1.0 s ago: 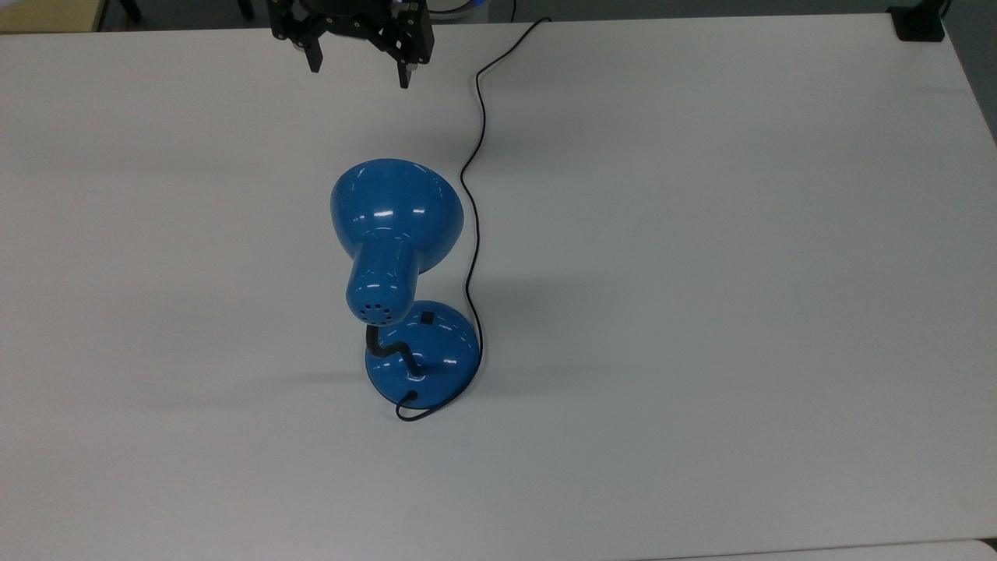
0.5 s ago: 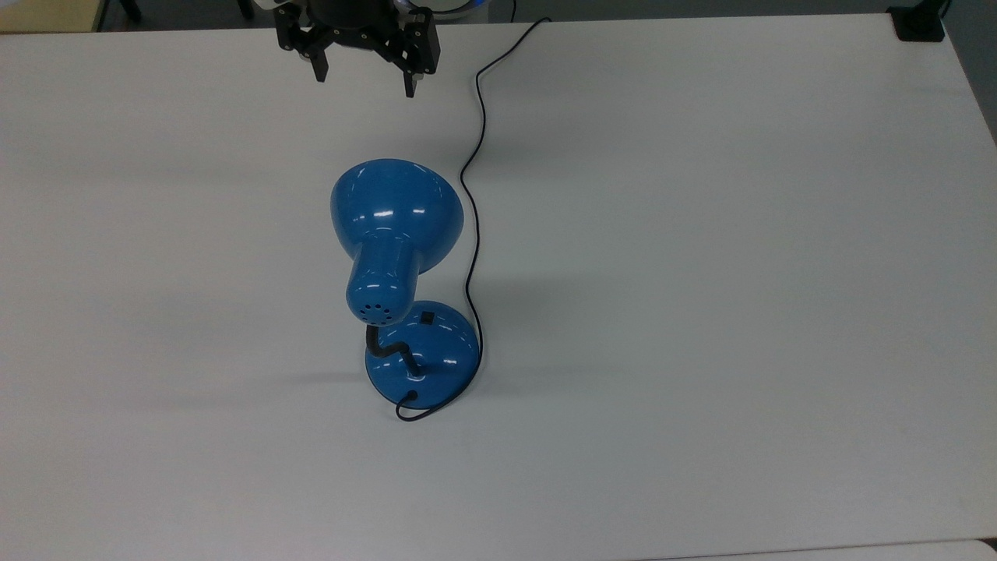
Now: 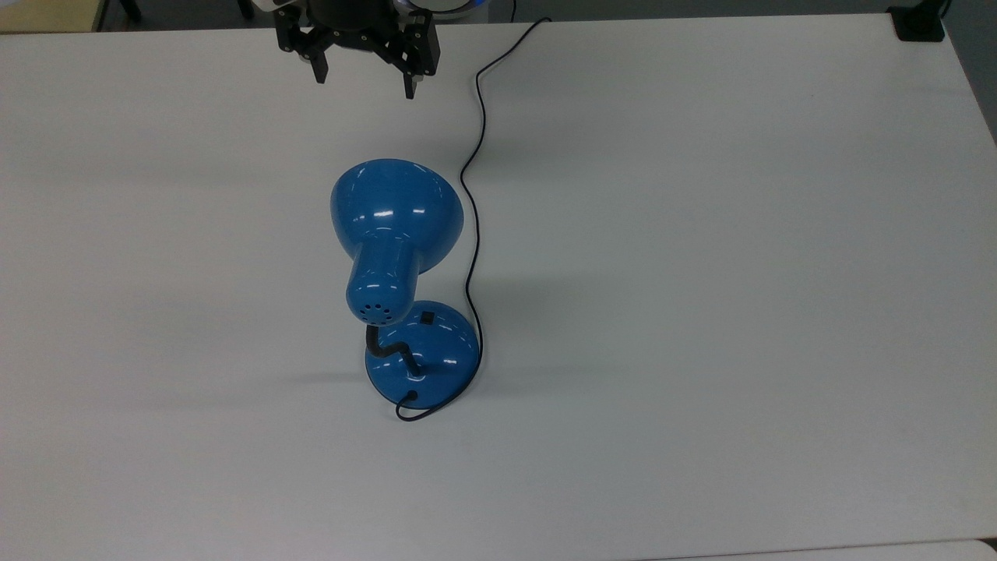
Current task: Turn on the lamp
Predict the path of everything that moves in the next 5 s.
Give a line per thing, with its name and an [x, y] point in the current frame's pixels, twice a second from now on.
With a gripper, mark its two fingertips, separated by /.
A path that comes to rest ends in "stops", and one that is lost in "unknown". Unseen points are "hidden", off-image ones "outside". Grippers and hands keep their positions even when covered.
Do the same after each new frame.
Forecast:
gripper: [326, 78]/[405, 93] [331, 108]/[401, 120] [418, 233]/[419, 233] [427, 286]/[427, 286] [429, 313]/[430, 313] [431, 327]/[431, 327] [431, 329]/[432, 329] [427, 334]/[428, 334] [419, 316]/[420, 316] [422, 318]/[422, 318] [423, 328]/[424, 328]

